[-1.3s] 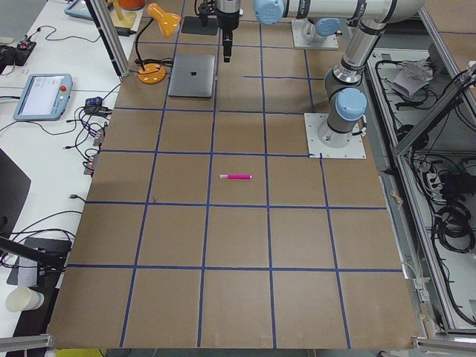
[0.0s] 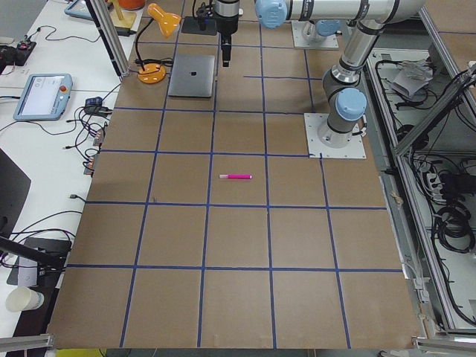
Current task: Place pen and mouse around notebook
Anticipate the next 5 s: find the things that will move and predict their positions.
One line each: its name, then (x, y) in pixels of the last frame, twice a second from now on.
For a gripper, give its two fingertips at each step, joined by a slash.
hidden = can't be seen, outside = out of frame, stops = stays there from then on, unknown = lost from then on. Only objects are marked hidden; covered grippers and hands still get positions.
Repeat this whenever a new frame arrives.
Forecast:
pink pen: (236, 176) (236, 176) (236, 176) (236, 176) (236, 176) (236, 176) (234, 176) (232, 172) (228, 141) (223, 110) (224, 87)
white computer mouse: (234, 11) (234, 11) (234, 11) (234, 11) (234, 11) (234, 11) (232, 8) (229, 7) (216, 12) (202, 18) (201, 22)
right gripper: (225, 66)/(226, 60) (230, 109)/(231, 102) (235, 152)/(235, 143) (238, 180)/(238, 171) (239, 183)/(239, 173) (240, 187)/(240, 175) (240, 183)/(240, 175) (239, 175)/(239, 171) (235, 141)/(233, 138) (230, 107)/(226, 105) (230, 83)/(225, 82)
left gripper: outside outside outside outside outside (233, 14)/(233, 7) (232, 12)/(232, 5) (229, 10)/(229, 4) (215, 15)/(215, 10) (201, 20)/(201, 15) (200, 25)/(200, 19)

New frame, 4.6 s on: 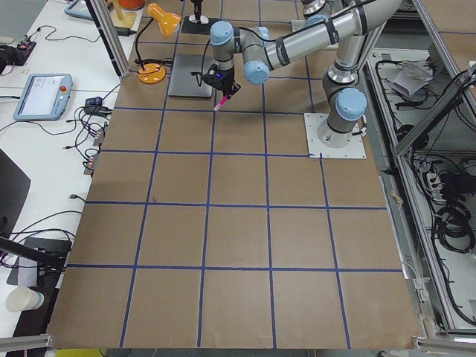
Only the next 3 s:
pink pen: (222, 102) (225, 82) (228, 79) (231, 78) stops
right gripper: (229, 98)/(225, 97) (230, 78)/(225, 77) (233, 75)/(225, 74) (237, 73)/(226, 72) (240, 71)/(227, 70) (241, 69)/(232, 62) (235, 68)/(233, 61)
left gripper: (198, 22)/(198, 16) (201, 26)/(201, 20) (202, 19)/(202, 14) (203, 12)/(203, 7) (204, 5)/(204, 1) outside outside

